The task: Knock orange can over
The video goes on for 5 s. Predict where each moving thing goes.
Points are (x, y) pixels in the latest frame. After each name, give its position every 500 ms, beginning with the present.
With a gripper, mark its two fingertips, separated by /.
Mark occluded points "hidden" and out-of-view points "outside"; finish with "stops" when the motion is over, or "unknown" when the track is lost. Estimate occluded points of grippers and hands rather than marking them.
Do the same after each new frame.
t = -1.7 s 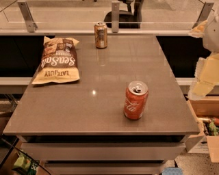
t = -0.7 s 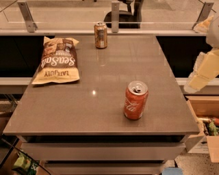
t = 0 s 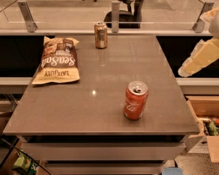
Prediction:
robot gripper: (181, 72)/(201, 18) (175, 63)/(203, 15) (171, 58)/(202, 14) (165, 53)/(197, 13) (154, 46)/(187, 8) (147, 41)/(180, 7) (138, 41)/(169, 10) (128, 42)/(157, 13) (120, 42)/(146, 14) (115, 42)/(141, 17) (110, 41)/(135, 18)

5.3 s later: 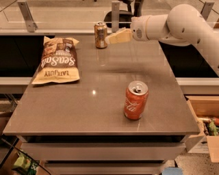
robot gripper: (106, 40)/(131, 19) (101, 40)/(126, 21) (95, 39)/(118, 23) (93, 41)/(114, 24) (91, 42)/(109, 26) (89, 41)/(106, 27) (89, 40)/(104, 27) (89, 39)/(101, 29) (90, 38)/(98, 31) (91, 37)/(97, 32) (92, 36)/(98, 31)

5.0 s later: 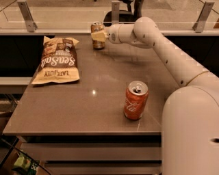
orange can: (98, 35) (101, 34) (105, 33) (111, 33) (115, 30) (119, 28) (123, 29) (124, 30) (125, 30) (124, 31) (123, 34)
robot gripper: (92, 36)/(98, 31) (96, 35)/(101, 30) (99, 34)/(105, 29) (104, 34)/(110, 29) (108, 31)/(114, 26) (112, 30)/(118, 25) (116, 30)/(121, 26) (117, 31)/(123, 27) (118, 32)/(124, 28) (117, 34)/(123, 29) (116, 36)/(122, 31)

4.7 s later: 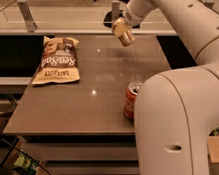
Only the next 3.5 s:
orange can: (124, 32) (123, 34) (122, 37) (120, 39) (118, 41) (117, 43) (116, 44) (116, 45)
robot gripper: (116, 35)/(122, 29) (115, 37)/(121, 32) (115, 40)/(120, 34) (113, 42)/(119, 37) (112, 45)/(118, 39) (111, 47)/(117, 41) (110, 48)/(116, 43) (109, 49)/(116, 43)

